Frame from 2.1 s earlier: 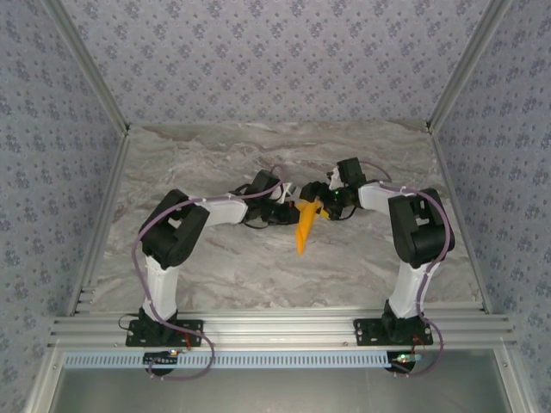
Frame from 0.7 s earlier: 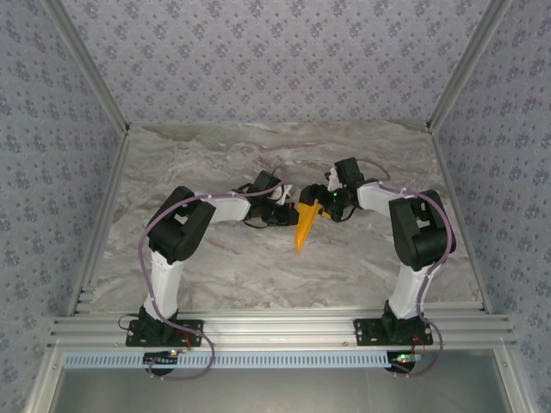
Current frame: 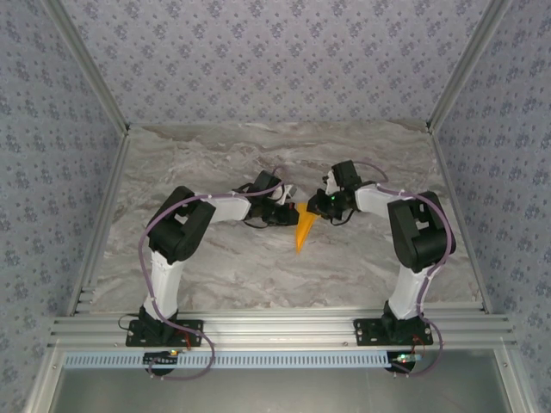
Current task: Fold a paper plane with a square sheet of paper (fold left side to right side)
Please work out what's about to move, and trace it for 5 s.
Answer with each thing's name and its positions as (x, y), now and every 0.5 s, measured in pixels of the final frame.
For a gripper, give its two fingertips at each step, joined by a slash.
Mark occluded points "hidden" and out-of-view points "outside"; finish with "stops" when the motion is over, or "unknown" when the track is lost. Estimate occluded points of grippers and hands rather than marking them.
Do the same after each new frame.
robot's left gripper: (298, 222)/(298, 222) (298, 222)/(298, 222) (298, 222)/(299, 221) (296, 215)/(300, 215) (307, 239)/(311, 239) (305, 241)/(309, 241) (304, 244)/(308, 244) (303, 247)/(307, 247) (300, 249)/(303, 249) (290, 262)/(291, 262) (296, 245)/(298, 245)

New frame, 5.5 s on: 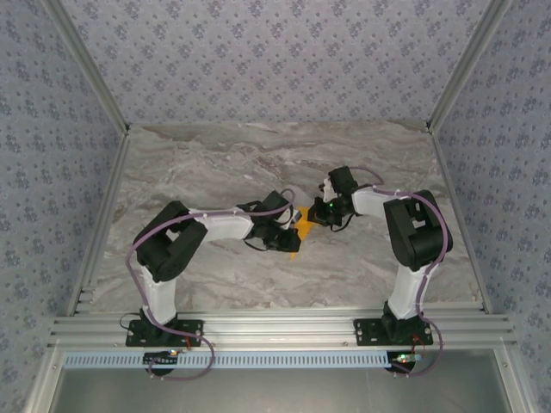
robot's right gripper: (308, 221)/(309, 221) (309, 222)/(310, 223) (300, 235)/(300, 235) (300, 233)/(300, 233) (303, 227)/(303, 227) (308, 218)/(308, 218) (311, 214)/(311, 214) (318, 200)/(319, 201) (327, 187)/(328, 187) (299, 218)/(300, 218) (300, 221)/(301, 221)

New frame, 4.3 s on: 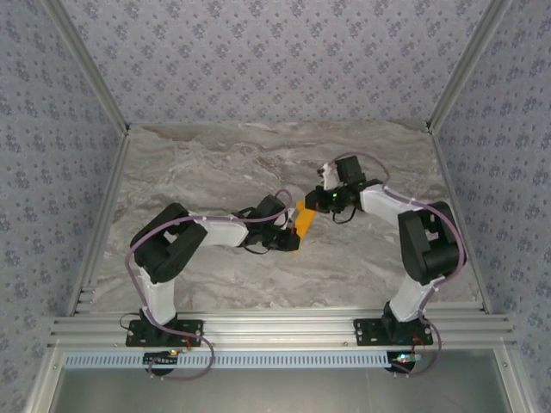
orange paper plane: (304, 220) (300, 225) (301, 225) (301, 226) (300, 229) (297, 228) (297, 229) (310, 239) (308, 241) (306, 235) (302, 218)
robot's left gripper: (298, 247)/(298, 247) (295, 250)/(295, 250) (286, 263)/(286, 263) (269, 243)/(273, 244) (243, 238)/(255, 238) (241, 237)/(254, 237) (233, 233)/(248, 233) (229, 234)/(248, 233) stops
robot's right gripper: (303, 205)/(304, 205) (300, 221)/(301, 221) (301, 219)/(302, 219) (293, 199)/(321, 201) (296, 225)/(318, 226) (302, 221)/(303, 221) (313, 242)/(318, 243) (305, 238)/(320, 237) (301, 253)/(317, 251) (303, 253)/(309, 252) (301, 210)/(303, 210)

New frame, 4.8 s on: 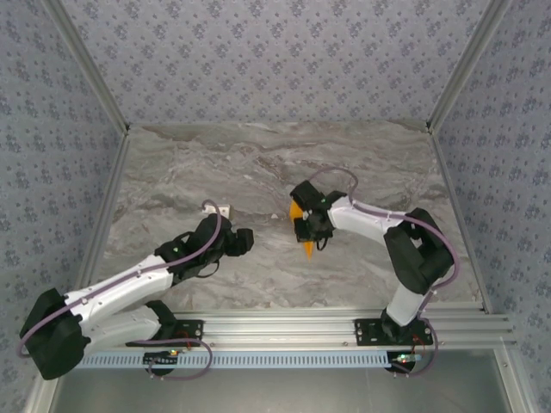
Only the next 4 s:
orange paper plane: (303, 225) (300, 208) (297, 190) stops
robot's left gripper: (227, 234)/(248, 233) (225, 234)/(246, 234) (224, 236)/(246, 236) (221, 236)/(244, 236) (185, 221)/(209, 212) (153, 219)/(181, 212) (155, 214)/(182, 210) (155, 208)/(184, 204) (156, 198)/(184, 195)
robot's right gripper: (304, 238)/(306, 238) (298, 196)/(300, 197) (295, 200)/(304, 200) (295, 200)/(309, 199) (317, 191)/(343, 189) (380, 222)/(412, 229) (373, 203)/(403, 208) (369, 198)/(398, 201) (366, 198)/(395, 199)

